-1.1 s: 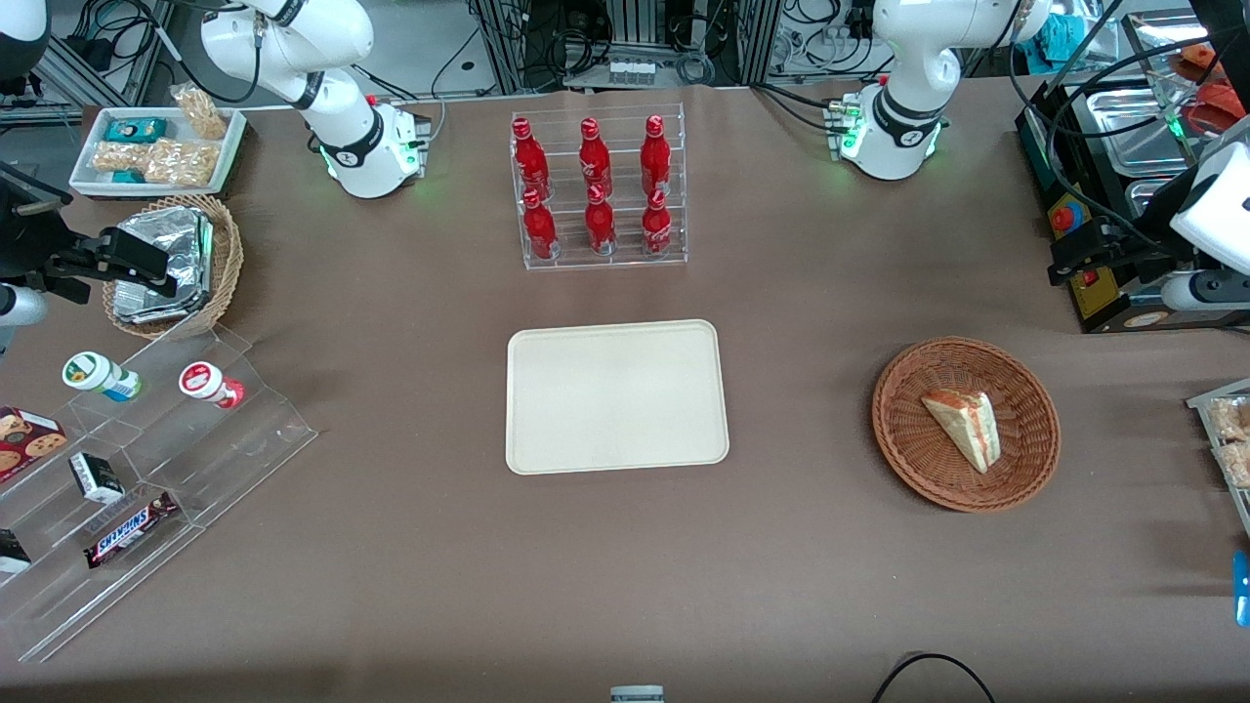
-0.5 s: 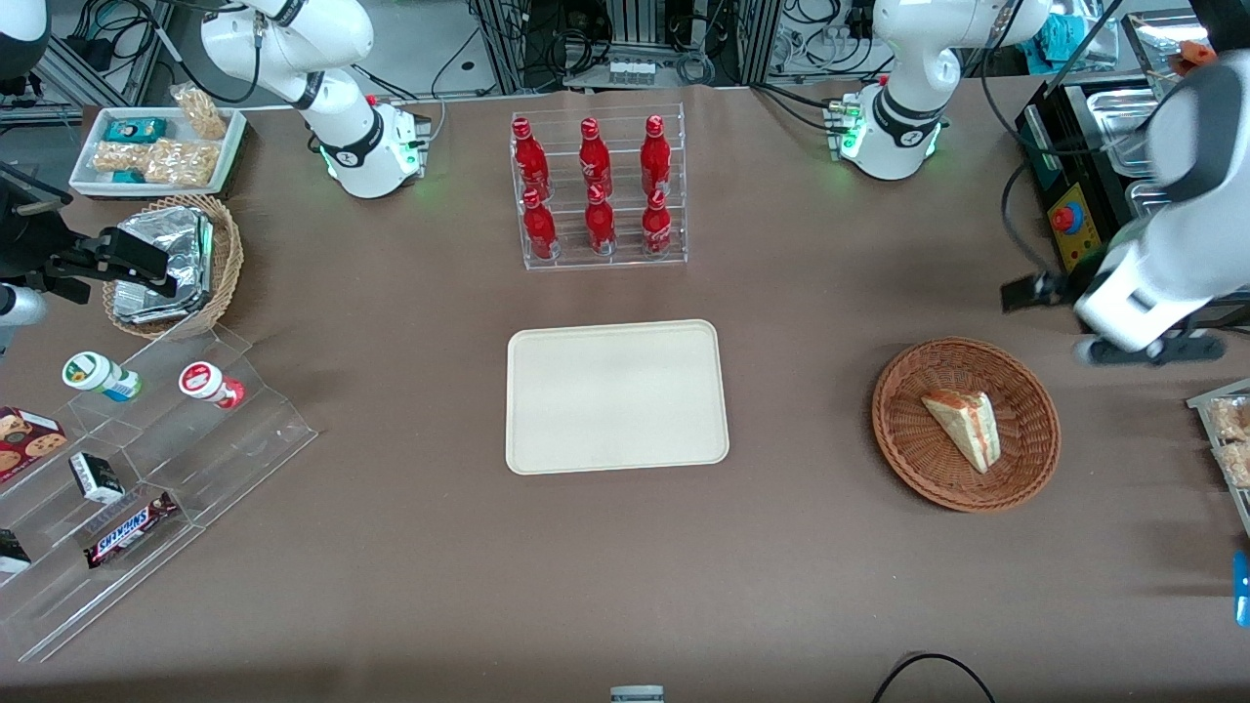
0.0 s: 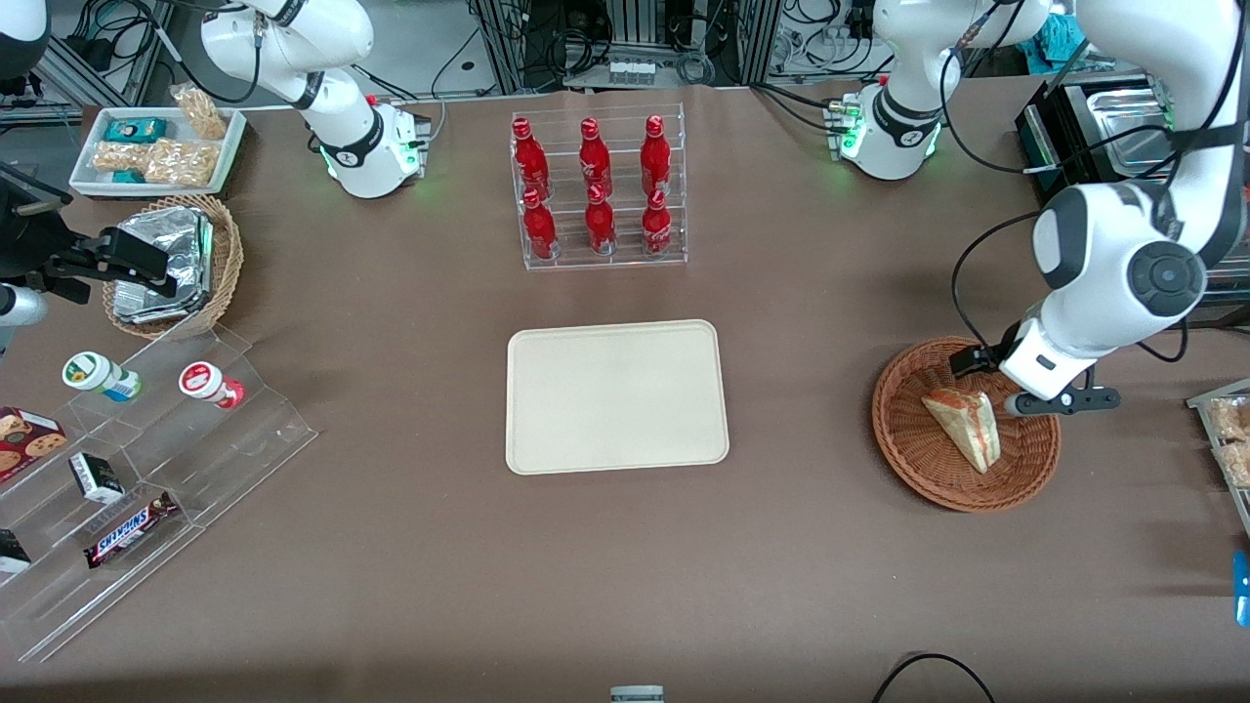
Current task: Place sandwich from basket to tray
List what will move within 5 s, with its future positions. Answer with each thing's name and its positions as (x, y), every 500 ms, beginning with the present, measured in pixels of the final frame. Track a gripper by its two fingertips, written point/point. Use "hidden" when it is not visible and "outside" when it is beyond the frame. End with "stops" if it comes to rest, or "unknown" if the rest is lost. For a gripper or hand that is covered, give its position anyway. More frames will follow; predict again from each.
triangular sandwich: (965, 426) (965, 426) (965, 426) (961, 423) (909, 412) (755, 405) (650, 398) (621, 394) stops
gripper: (960, 373)/(1018, 369) (970, 402)/(1016, 376) (966, 428)/(999, 390) (959, 433)/(976, 412) (927, 401)/(935, 397) (754, 397)/(763, 395) (634, 386)/(642, 383) (619, 381)/(627, 379) (599, 388)/(631, 381) (625, 369)/(679, 354) (757, 370)/(816, 358)

